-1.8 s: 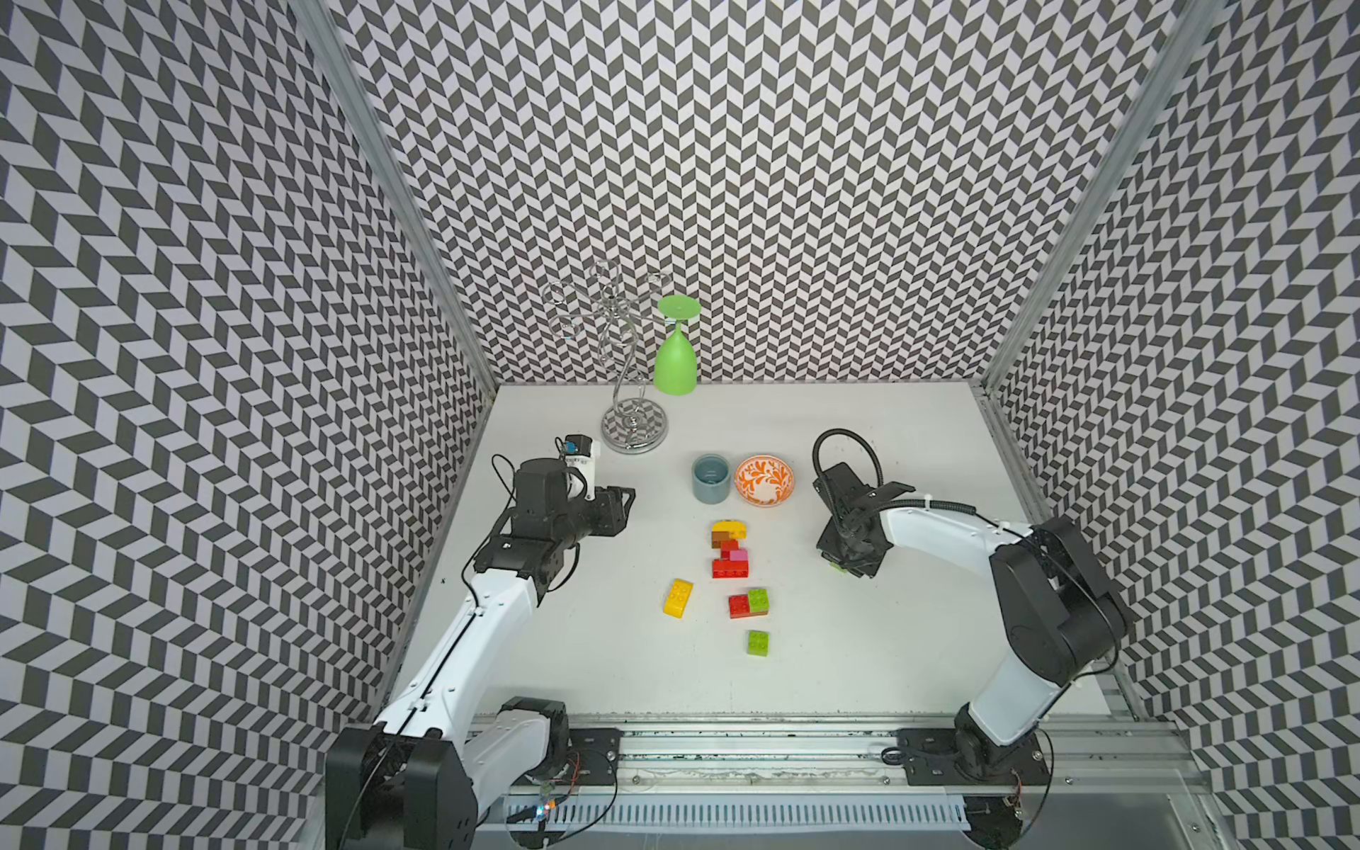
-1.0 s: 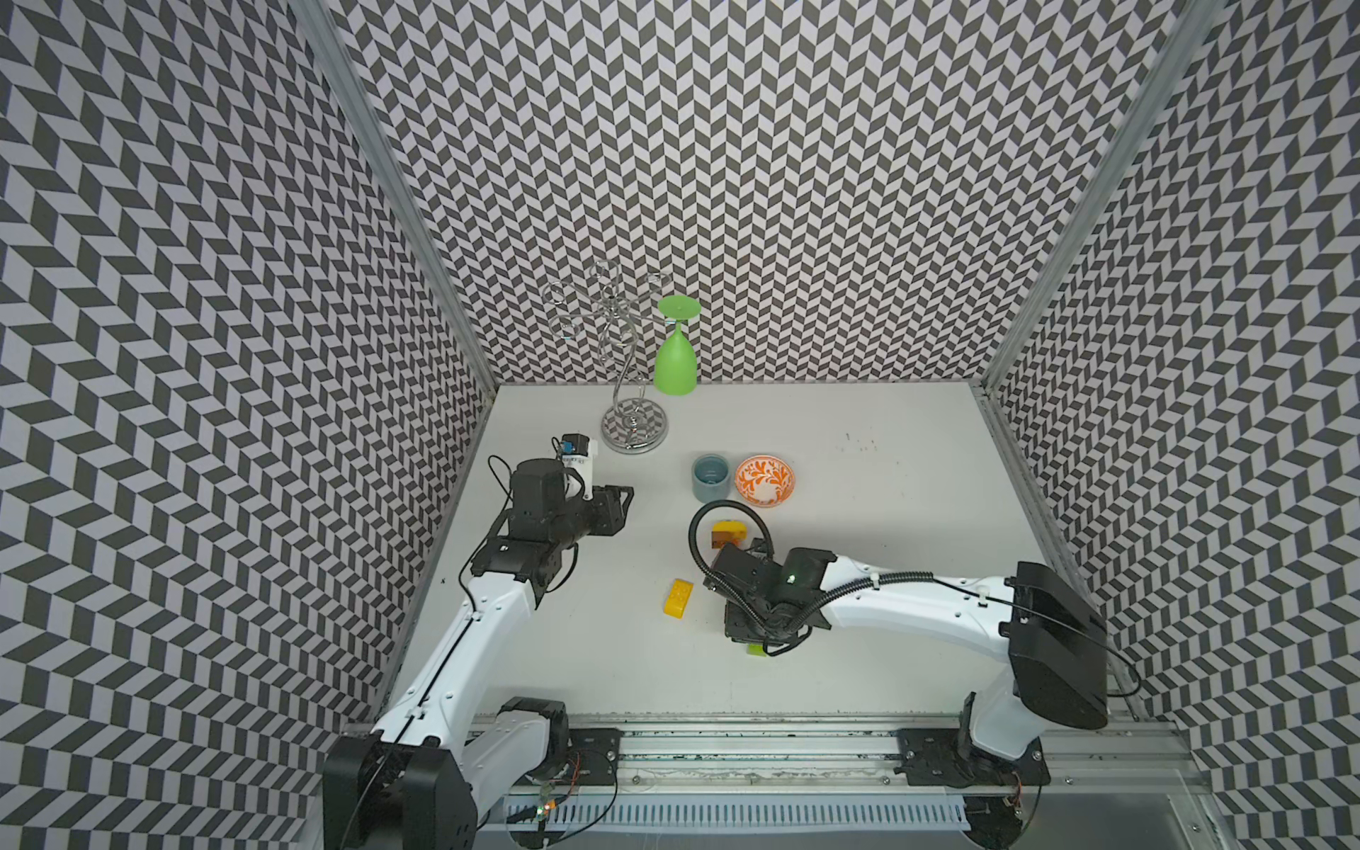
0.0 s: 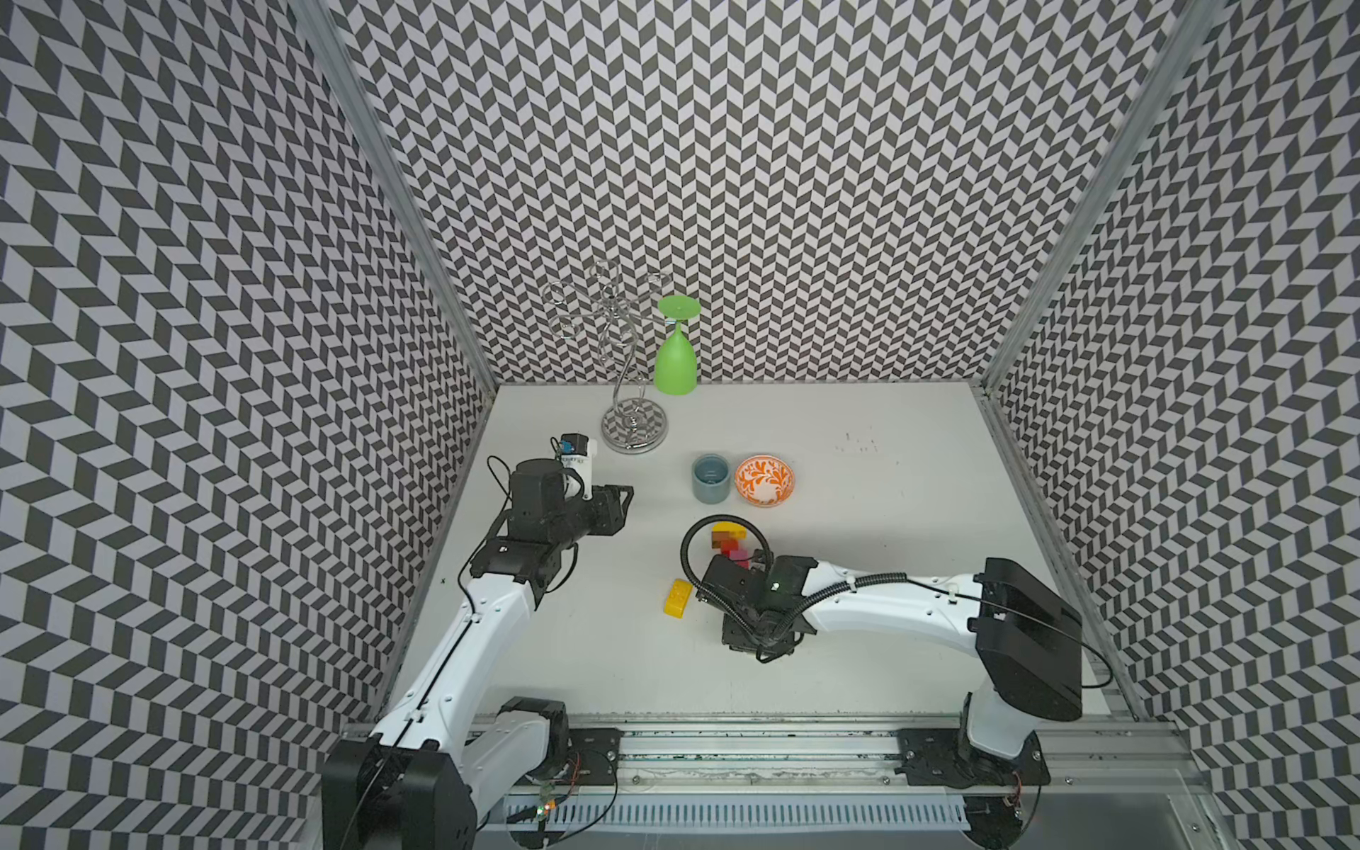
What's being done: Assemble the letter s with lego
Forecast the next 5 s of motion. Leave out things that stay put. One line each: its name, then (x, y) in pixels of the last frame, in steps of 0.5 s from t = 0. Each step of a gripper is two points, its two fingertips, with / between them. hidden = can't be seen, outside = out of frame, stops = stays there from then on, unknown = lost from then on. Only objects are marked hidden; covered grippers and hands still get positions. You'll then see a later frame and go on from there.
right gripper: (735, 635)/(757, 640) (737, 635)/(759, 640) (736, 635)/(758, 640) (736, 635)/(757, 640) (740, 623)/(760, 630) (748, 604)/(764, 615) (755, 584)/(769, 599) (765, 601)/(768, 622) (759, 625)/(760, 648) stops

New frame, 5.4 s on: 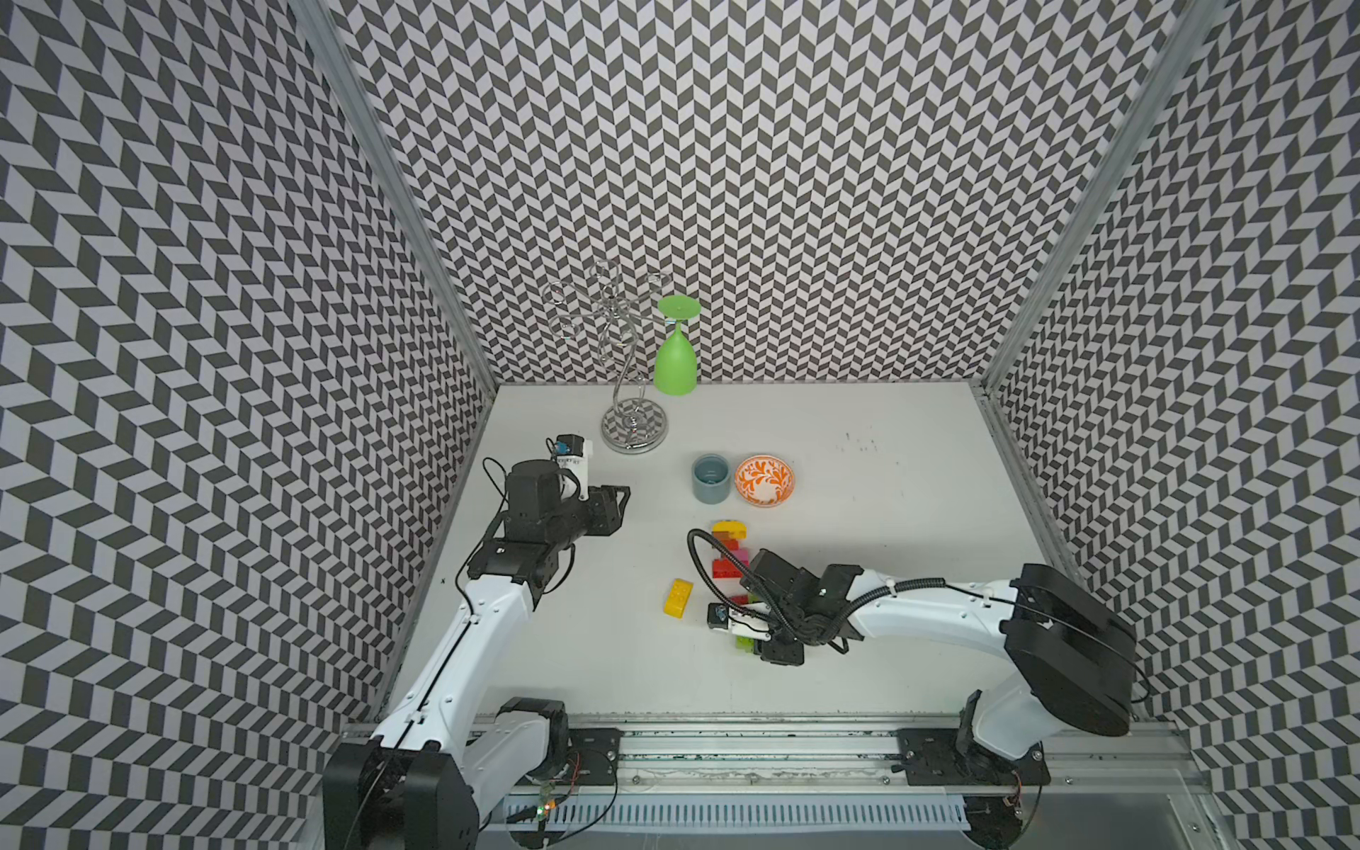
small green lego brick: (746, 637) (744, 633) (742, 629) (743, 578) (744, 580) (744, 595) stops
small green lego brick: (754, 644) (752, 640) (750, 635) (752, 584) (751, 585) (750, 599) stops
right gripper: (752, 631)/(752, 652) (751, 628)/(752, 649) (750, 625)/(752, 646) (754, 572)/(754, 595) (754, 572)/(755, 595) (754, 586)/(757, 608) (750, 586)/(752, 608) (748, 584)/(750, 606) (748, 583)/(750, 606) (749, 575)/(751, 601) (718, 558)/(722, 584)

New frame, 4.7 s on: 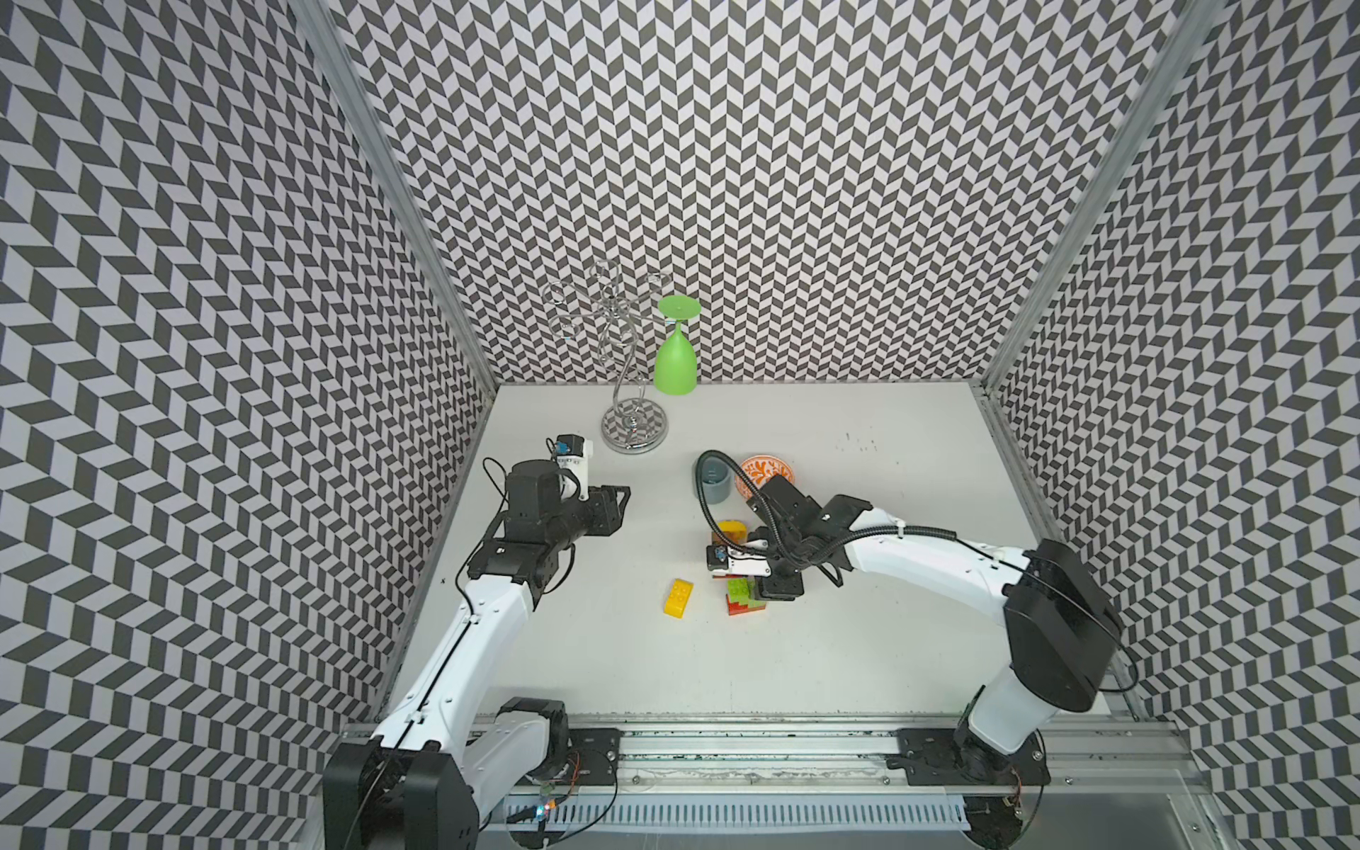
yellow lego brick: (678, 597) (678, 597) (678, 597) hidden hidden hidden (715, 660) (738, 675) stops
left gripper: (631, 489)/(623, 518) (601, 478)/(597, 510) stops
right gripper: (750, 569)/(752, 597) (697, 550)/(701, 576) (672, 586)/(695, 608) (671, 591)/(693, 612) (670, 596)/(691, 615) (680, 610)/(694, 633) (717, 650)/(723, 676) (737, 657)/(743, 685) (745, 617)/(749, 645) (753, 577)/(754, 605) (758, 566)/(758, 594)

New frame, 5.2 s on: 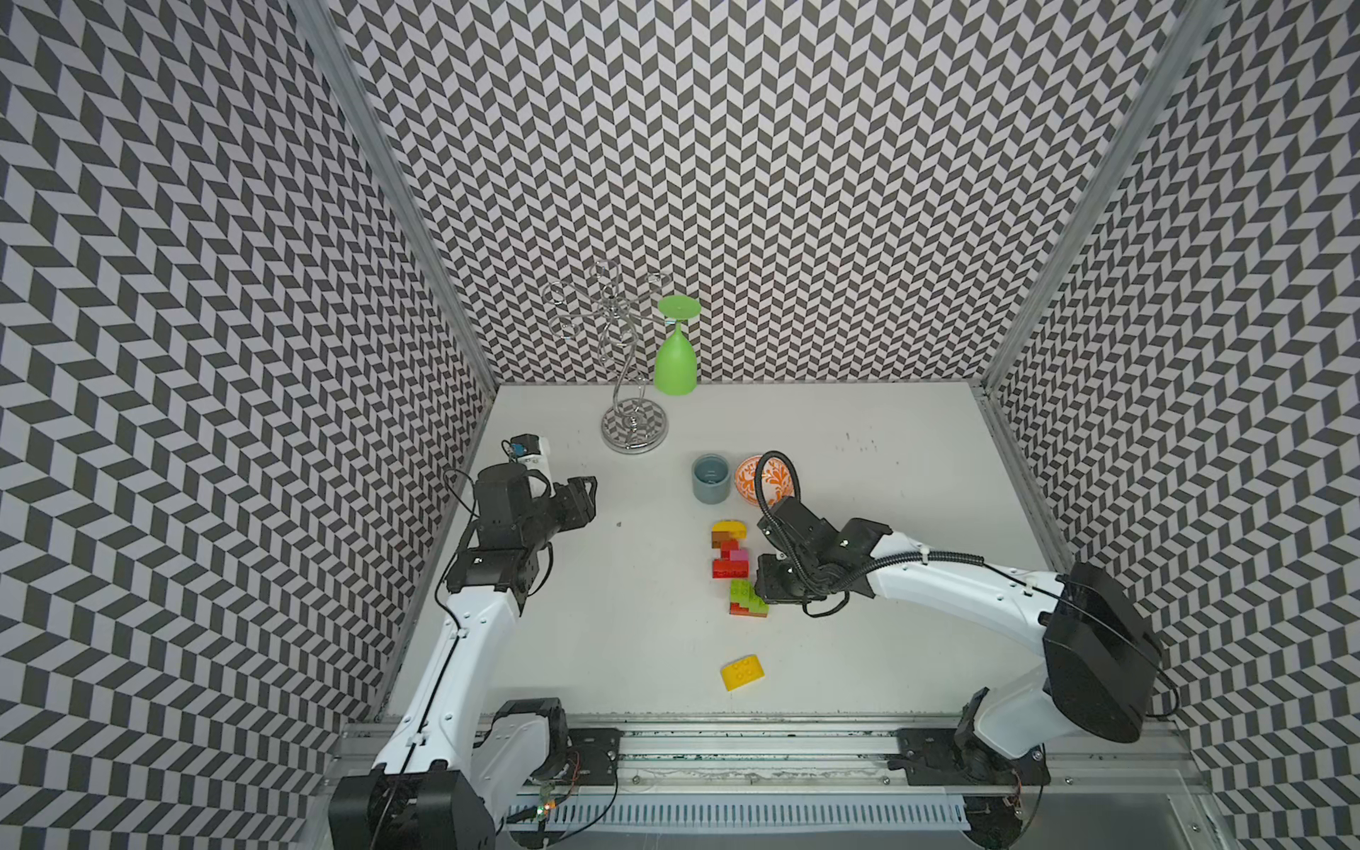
right gripper: (759, 569)/(759, 597) (763, 572)/(763, 599) (761, 572)/(761, 597) (762, 578)/(761, 604) (765, 575)/(762, 602) (761, 571)/(759, 598) (756, 568)/(754, 595) (754, 574)/(750, 597) (758, 575)/(754, 598) (768, 564)/(774, 593) (777, 590)/(780, 626)

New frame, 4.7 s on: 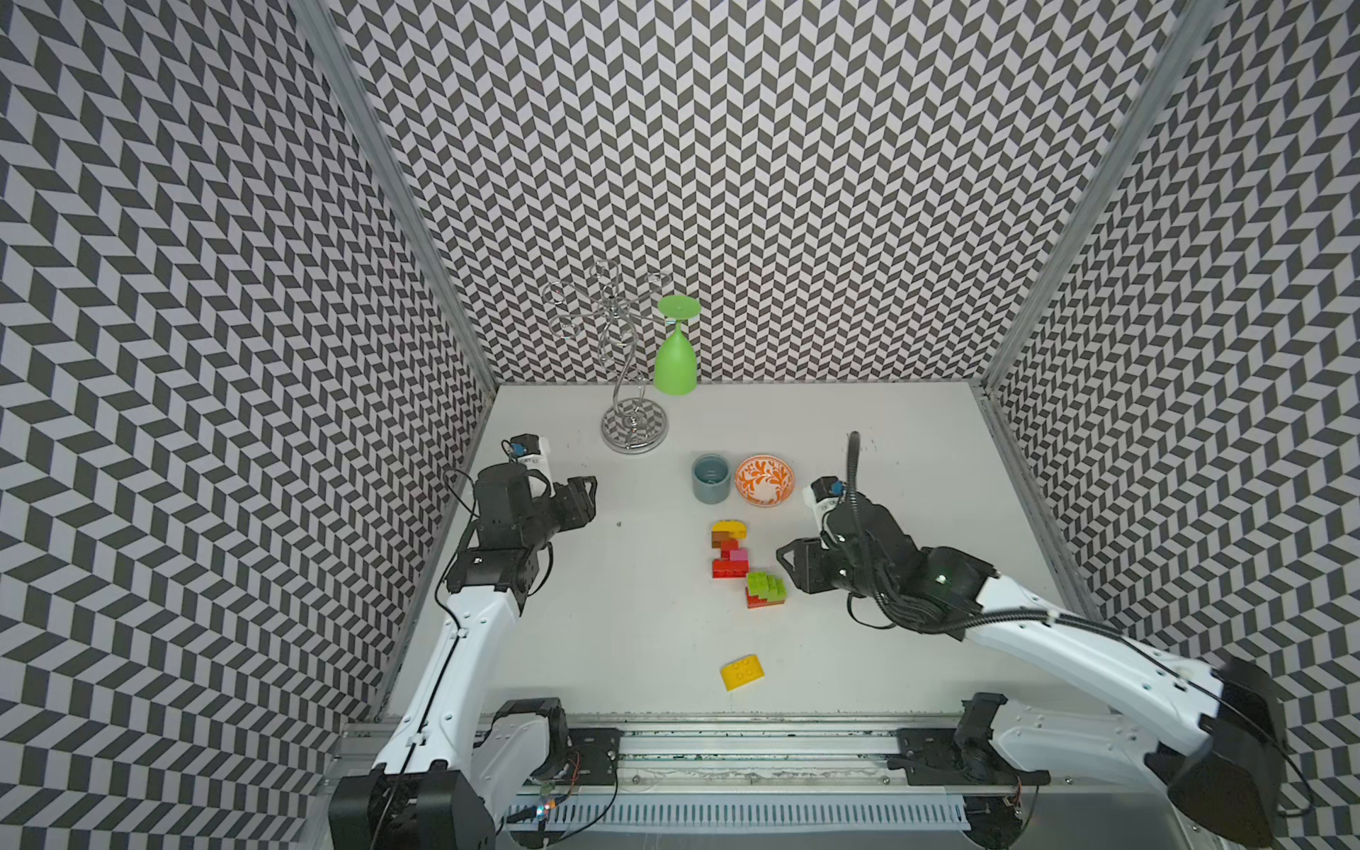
yellow lego brick: (742, 671) (742, 671) (741, 673) (740, 676) (740, 679) (738, 680) (743, 579) (775, 547) (769, 567) stops
left gripper: (595, 478)/(593, 510) (595, 478)/(593, 510) (596, 478)/(593, 510) (597, 479)/(594, 511) (599, 480)/(595, 512) (601, 482)/(597, 514) (668, 486)/(662, 505) (711, 523)/(705, 537) (735, 563)/(727, 576) (747, 577)/(741, 590) (754, 579)/(747, 591)
right gripper: (776, 550)/(795, 586) (778, 625)/(767, 661) (761, 654)/(751, 690) (756, 661)/(750, 694) (751, 668)/(748, 698) (748, 671)/(746, 694) (757, 572)/(755, 597) (786, 540)/(784, 558) (782, 559)/(782, 578) stops

